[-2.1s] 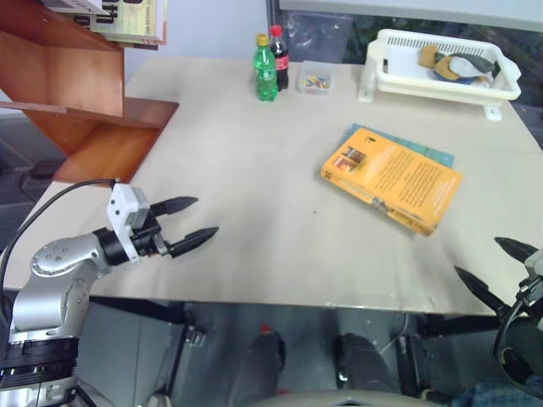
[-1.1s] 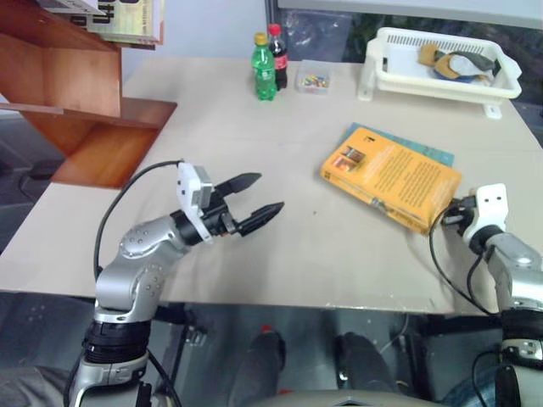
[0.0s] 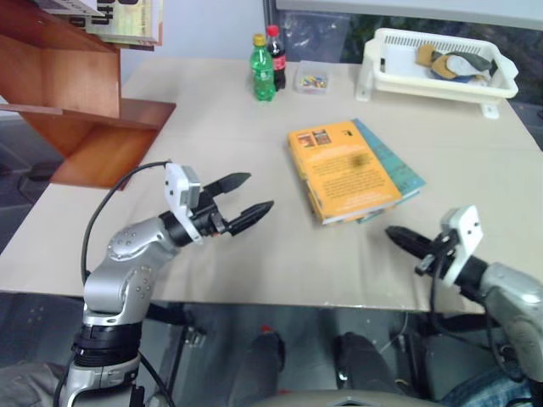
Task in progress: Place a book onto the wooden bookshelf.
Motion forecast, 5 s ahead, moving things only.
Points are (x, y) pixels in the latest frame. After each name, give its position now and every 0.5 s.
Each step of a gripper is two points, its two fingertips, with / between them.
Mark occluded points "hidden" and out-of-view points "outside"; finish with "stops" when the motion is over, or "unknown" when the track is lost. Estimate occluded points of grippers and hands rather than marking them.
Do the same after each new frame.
orange book: (343, 171) (338, 172) (329, 173) (298, 176) (296, 176) (304, 176) (304, 174) (272, 129) (218, 55) (160, 42) (124, 57)
teal book: (362, 168) (357, 167) (352, 170) (334, 179) (334, 179) (342, 180) stops
left gripper: (251, 174)/(274, 202) (251, 178)/(275, 203) (243, 184)/(269, 207) (224, 189)/(245, 202) (250, 169)/(241, 180) (278, 178)/(268, 189) (285, 177)/(274, 188) (232, 130)/(236, 145) (144, 54)/(172, 77) (100, 35)/(120, 62) (86, 46)/(98, 73)
right gripper: (385, 231)/(389, 227) (402, 194)/(404, 189) (397, 179)/(399, 172) (382, 207)/(387, 196) (390, 229)/(415, 190) (367, 240)/(398, 188) (370, 252)/(401, 200) (363, 245)/(392, 193) (349, 230)/(372, 179) (341, 224)/(361, 173) (339, 224)/(358, 173)

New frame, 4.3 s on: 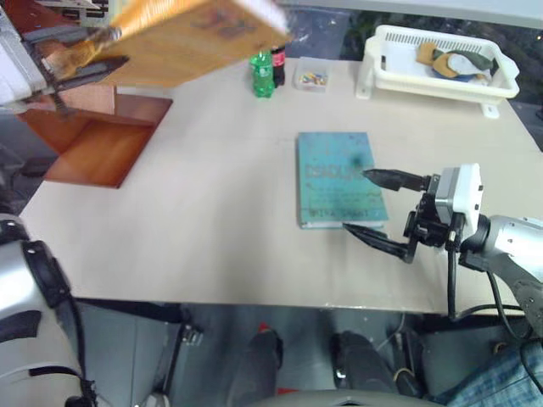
orange book: (174, 36) (139, 51) (103, 66) (64, 66) (35, 75) (33, 81) (34, 80) (35, 77) (36, 76) (49, 92) (59, 103)
teal book: (342, 180) (339, 179) (337, 179) (333, 179) stops
left gripper: (106, 31)/(129, 58) (92, 42)/(107, 68) (78, 53)/(85, 79) (47, 54)/(51, 79) (11, 63)/(15, 89) outside outside outside outside outside outside
right gripper: (342, 224)/(362, 173) (340, 224)/(359, 173) (338, 225)/(357, 174) (337, 225)/(356, 174) (335, 223)/(354, 172) (335, 223)/(354, 172) (335, 215)/(356, 163) (336, 205)/(359, 152) (332, 186)/(360, 130) (325, 162)/(355, 104) (322, 161)/(352, 103)

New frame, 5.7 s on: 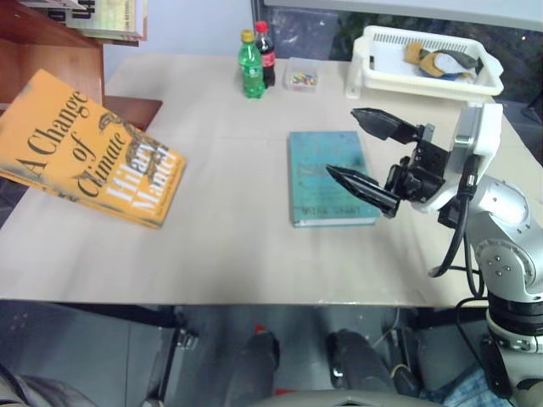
orange book: (88, 151) (98, 151) (105, 150) (111, 148) (105, 149) (104, 140) (97, 91) (85, 27) (46, 55) (48, 66) (77, 71)
left gripper: outside (43, 125)/(11, 109) (49, 158)/(21, 155) (64, 196)/(52, 219) (128, 167)/(123, 189) (122, 159)/(120, 174) (113, 114)/(107, 128) (91, 40)/(69, 33) (34, 72)/(21, 49) (49, 81)/(41, 57) (81, 84)/(78, 60)
right gripper: (326, 165)/(351, 111) (327, 170)/(352, 114) (328, 175)/(352, 118) (329, 178)/(352, 121) (334, 178)/(360, 120) (338, 177)/(364, 120) (335, 178)/(361, 121) (330, 179)/(355, 122) (322, 177)/(346, 121) (323, 177)/(349, 122) (325, 178)/(351, 124)

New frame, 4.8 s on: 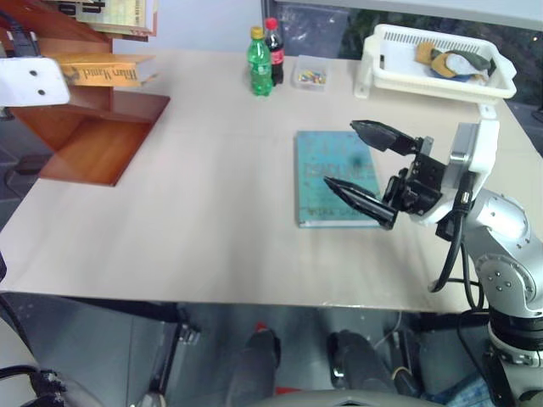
orange book: (72, 71) (85, 71) (94, 99) (103, 127) (100, 135) (98, 136) (103, 136) (108, 136) (105, 139) (103, 143) (106, 143)
left gripper: (78, 85)/(75, 61) (87, 84)/(83, 59) (68, 100)/(64, 66) (50, 116)/(45, 73) outside outside outside (154, 191)/(144, 209) (153, 187)/(146, 204) (158, 183)/(151, 201) (83, 134)/(85, 168)
right gripper: (324, 178)/(350, 124) (327, 178)/(353, 125) (329, 178)/(355, 125) (331, 179)/(358, 126) (332, 178)/(359, 125) (334, 176)/(359, 122) (336, 176)/(361, 121) stops

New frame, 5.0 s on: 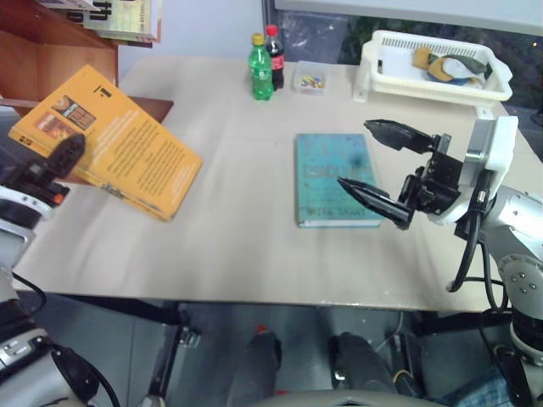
orange book: (106, 143) (101, 144) (101, 144) (102, 144) (117, 121) (119, 54) (87, 49) (52, 77) (43, 91) (46, 102) (44, 86)
left gripper: (83, 134)/(85, 168) (86, 125)/(86, 148) (76, 126)/(78, 148) (69, 131)/(72, 148) (83, 106)/(80, 120) (109, 51)/(92, 42) (85, 58)/(72, 34) (49, 88)/(39, 62) (40, 97)/(21, 70) (51, 102)/(24, 78) (83, 76)/(83, 89)
right gripper: (337, 178)/(364, 123) (333, 207)/(353, 143) (331, 210)/(351, 146) (329, 210)/(348, 147) (330, 208)/(349, 145) (328, 202)/(346, 139) (324, 199)/(344, 136) (323, 199)/(343, 137) (324, 200)/(344, 139) (325, 197)/(343, 136) (331, 195)/(351, 134)

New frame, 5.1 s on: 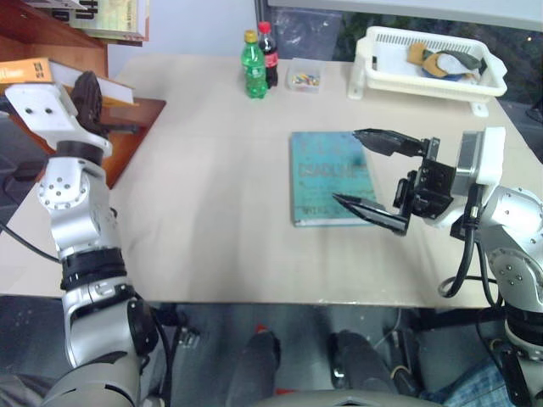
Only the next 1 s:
orange book: (44, 83) (38, 96) (49, 99)
left gripper: (90, 71)/(95, 92) (87, 89)/(92, 107) (102, 121)/(121, 127)

